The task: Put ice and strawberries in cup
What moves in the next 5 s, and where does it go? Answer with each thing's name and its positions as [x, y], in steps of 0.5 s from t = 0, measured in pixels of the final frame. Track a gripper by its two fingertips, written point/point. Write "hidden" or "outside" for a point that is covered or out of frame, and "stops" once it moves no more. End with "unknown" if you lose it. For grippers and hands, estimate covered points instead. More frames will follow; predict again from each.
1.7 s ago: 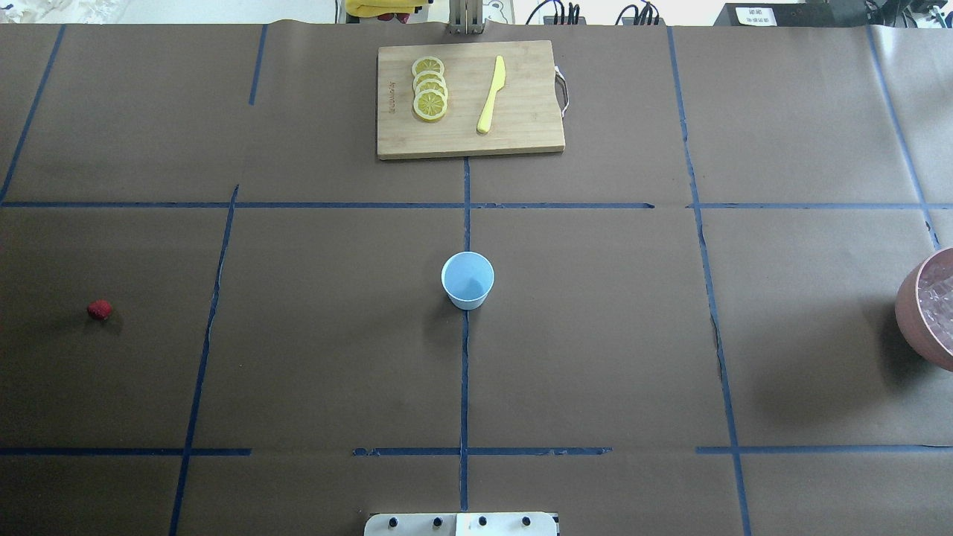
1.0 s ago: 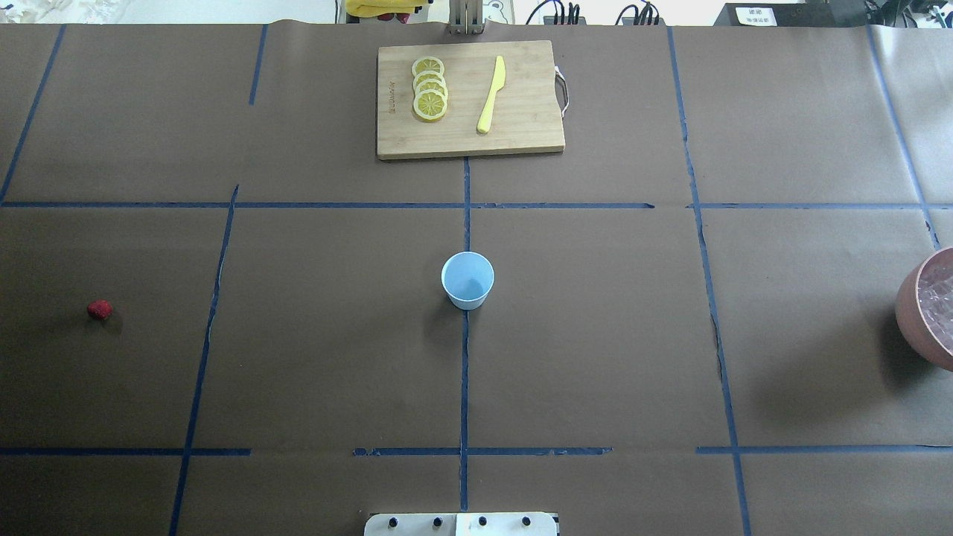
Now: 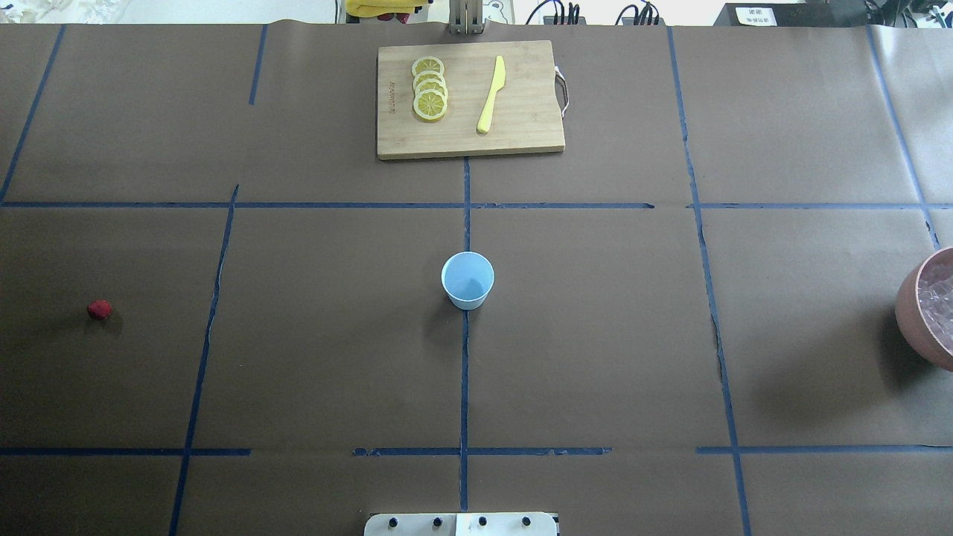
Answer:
clear ice cube: hidden hidden hidden hidden hidden hidden hidden hidden hidden [610, 232] [497, 252]
robot's right gripper: outside outside outside outside outside outside outside outside [771, 212]/[785, 215] [573, 232]/[586, 238] [489, 250]/[502, 256]

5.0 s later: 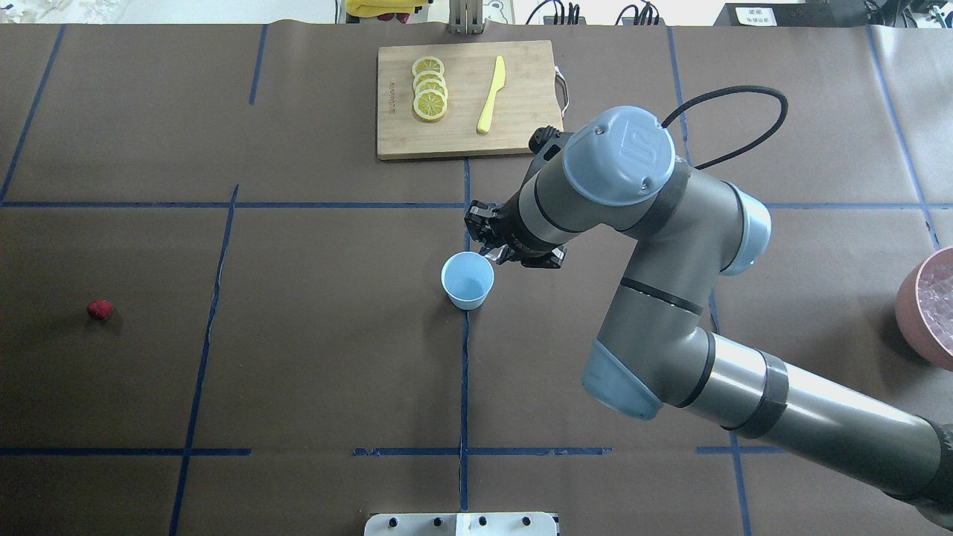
clear ice cube: [493, 253] [473, 267] [467, 277] [472, 285] stops
robot's right gripper: [488, 251]/[501, 257] [467, 267]/[481, 274] [453, 263]/[490, 280] [514, 225]/[550, 244] [733, 213]/[773, 229] [900, 273]/outside [937, 308]/outside [948, 311]/outside [949, 313]/outside [948, 313]/outside [947, 314]/outside

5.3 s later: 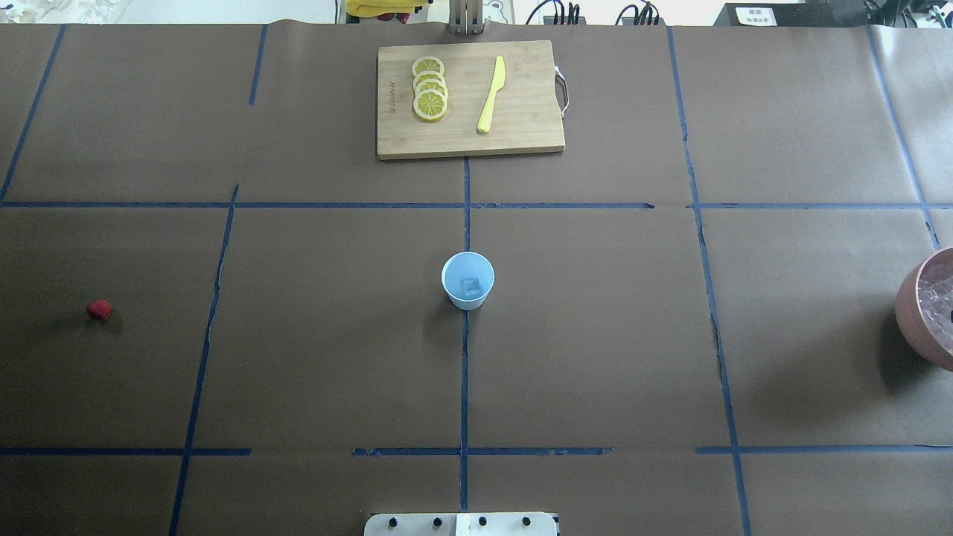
clear ice cube: hidden hidden [942, 302] [810, 228] [569, 242] [485, 262] [467, 273] [463, 281] stops
robot's right gripper: [952, 317]/outside outside [915, 268]/[928, 272] [755, 213]/[767, 220] [543, 236]/[556, 244] [469, 259]/[481, 267] [458, 257]/[482, 272] [480, 236]/[515, 259] [658, 204]/[696, 229] [854, 262]/[902, 271] outside

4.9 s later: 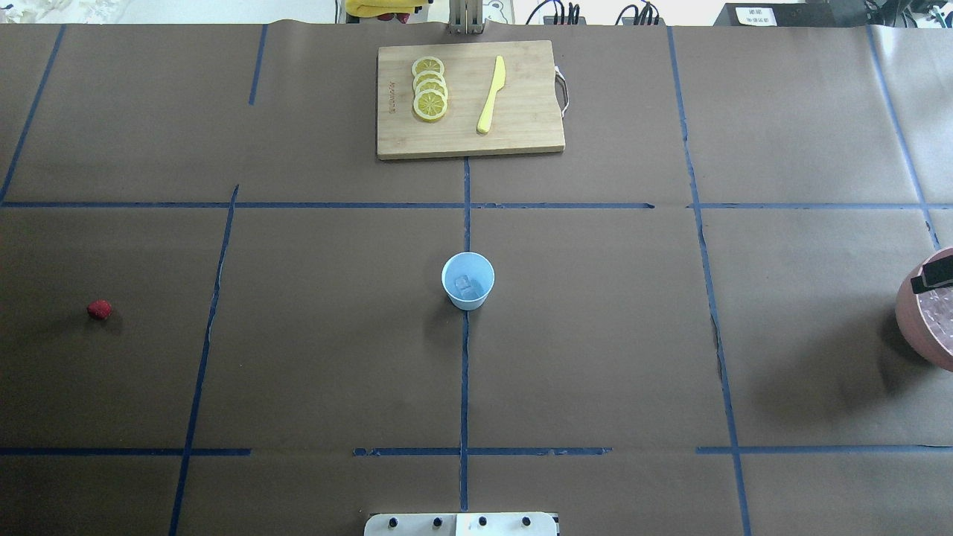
clear ice cube: hidden hidden hidden hidden hidden hidden hidden hidden [879, 238] [681, 222] [483, 239]
robot's right gripper: [942, 296]/outside outside outside outside [951, 290]/outside [948, 294]/outside outside [950, 281]/outside [853, 221]/[868, 225] [599, 213]/[613, 222] [461, 234]/[475, 244]

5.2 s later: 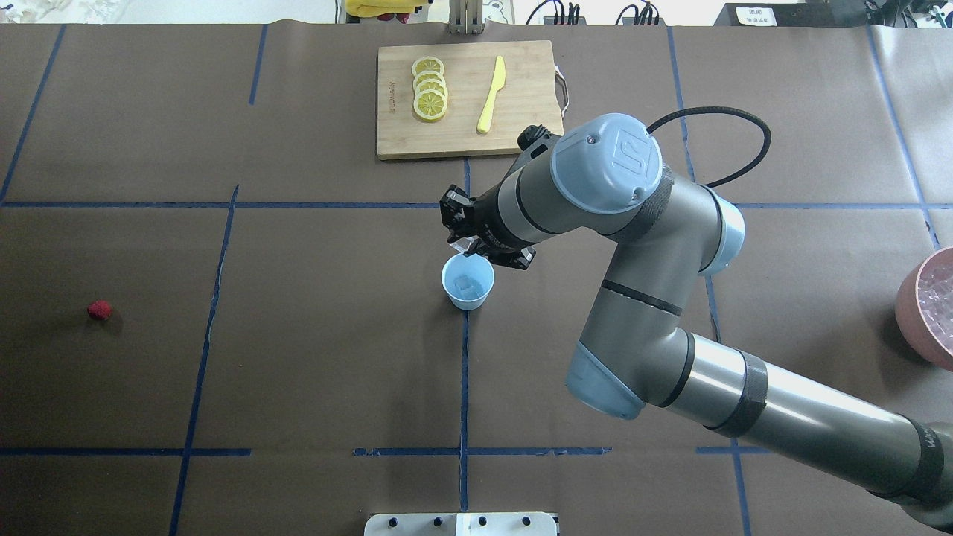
clear ice cube: [463, 244] [466, 268] [470, 279] [475, 286] stops
red strawberry: [100, 310] [100, 310] [100, 310] [100, 310] [100, 310] [100, 310] [100, 310] [100, 310] [101, 309] [102, 308] [175, 291]
robot's left gripper: outside outside outside outside outside outside/[44, 288] [47, 306]/[102, 314] [68, 314]/[121, 321] [79, 319]/[127, 326] [99, 323]/[119, 326] [142, 297]/[159, 300]
robot's right gripper: [455, 240]/[468, 250] [459, 261]/[472, 271] [453, 257]/[483, 278] [490, 210]/[530, 242] [715, 153]/[770, 188] [861, 188]/[918, 205] [871, 192]/[929, 209] stops

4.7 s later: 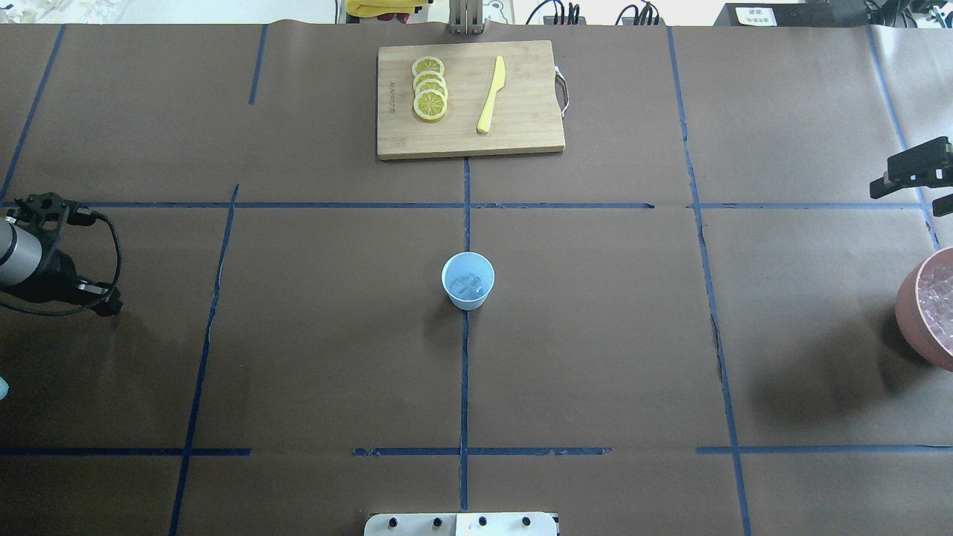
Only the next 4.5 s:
red strawberry: [103, 308] [241, 275] [380, 258] [446, 257] [469, 271] [476, 286] stops
robot's left gripper: [108, 319]/[126, 321] [211, 272]/[227, 273] [392, 267]/[409, 264] [459, 267]/[477, 264] [463, 271]/[482, 268] [449, 271]/[491, 264] [360, 231]/[403, 227] [124, 153]/[167, 156] outside outside
robot's right gripper: [873, 193]/[931, 209] [875, 193]/[933, 209] [876, 195]/[934, 211] [876, 195]/[934, 211] [876, 196]/[933, 212] [876, 195]/[934, 211] [890, 191]/[948, 205] [948, 181]/outside outside outside

